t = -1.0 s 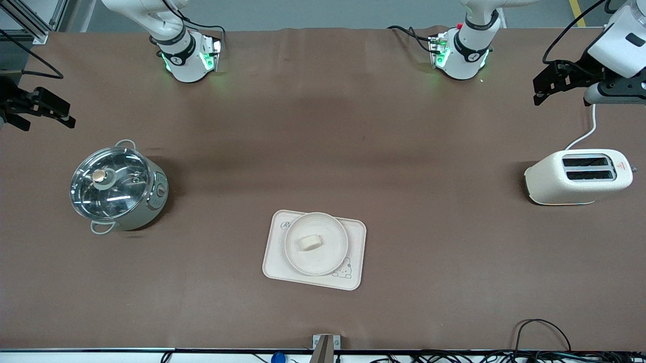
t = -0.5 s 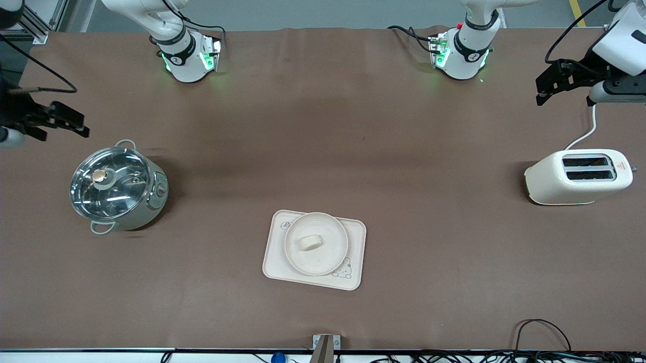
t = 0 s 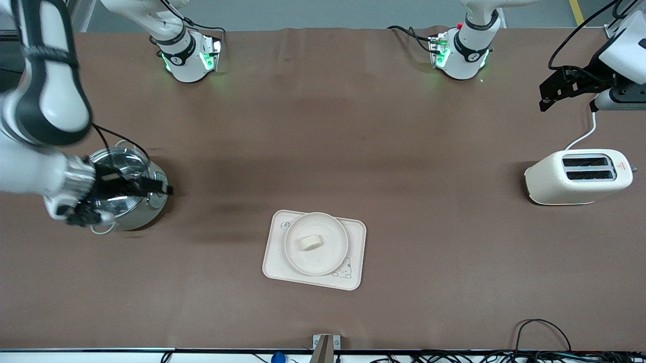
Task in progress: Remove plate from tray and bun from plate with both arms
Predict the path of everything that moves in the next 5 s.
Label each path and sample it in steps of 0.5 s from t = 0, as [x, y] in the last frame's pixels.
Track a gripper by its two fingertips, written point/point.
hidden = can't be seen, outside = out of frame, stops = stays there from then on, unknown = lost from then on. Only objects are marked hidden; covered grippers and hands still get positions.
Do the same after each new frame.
round cream plate: [316, 244] [316, 244] [316, 244] [316, 244] [314, 236] [305, 197] [328, 165] [335, 159] stops
small pale bun: [309, 242] [309, 242] [309, 242] [309, 242] [298, 252] [294, 215] [319, 179] [327, 173] [327, 172] hidden hidden
robot's left gripper: [543, 108]/[589, 109] [544, 109]/[590, 109] [541, 113]/[587, 114] [543, 112]/[589, 113] [539, 113]/[585, 114] [535, 115]/[580, 117] [527, 109]/[571, 111] [499, 122]/[538, 127] [406, 148]/[442, 147] [332, 164]/[362, 157] [318, 168]/[340, 161]
robot's right gripper: [148, 193]/[171, 191] [229, 231]/[249, 234] [269, 239]/[283, 241] [286, 241]/[291, 241] [286, 236]/[287, 236] [276, 200]/[277, 199] [301, 167]/[302, 167] [306, 160]/[315, 158] [269, 191]/[291, 187] [180, 221]/[205, 213] [103, 201]/[136, 190]

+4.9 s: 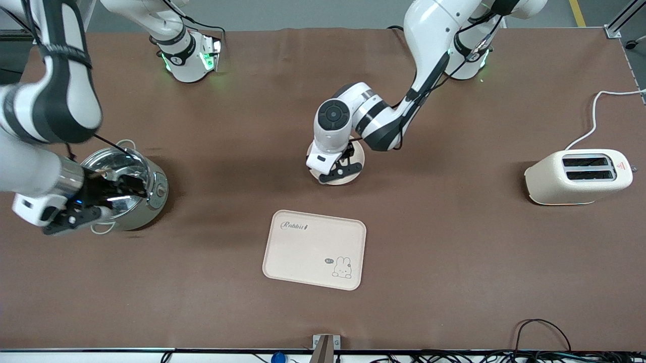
robot's left gripper: [317, 168]/[340, 160] [316, 175]/[334, 168] [320, 175]/[331, 171] [321, 176]/[329, 172] [346, 189]/[355, 185] [410, 216]/[418, 211] [432, 221]/[440, 216] [439, 221]/[448, 216] [438, 226]/[458, 213] [457, 223]/[485, 209] [496, 180]/[535, 170]
robot's right gripper: [111, 204]/[143, 193] [45, 160]/[86, 153] [29, 139]/[71, 138] [18, 125]/[62, 124] [21, 128]/[64, 127] stops

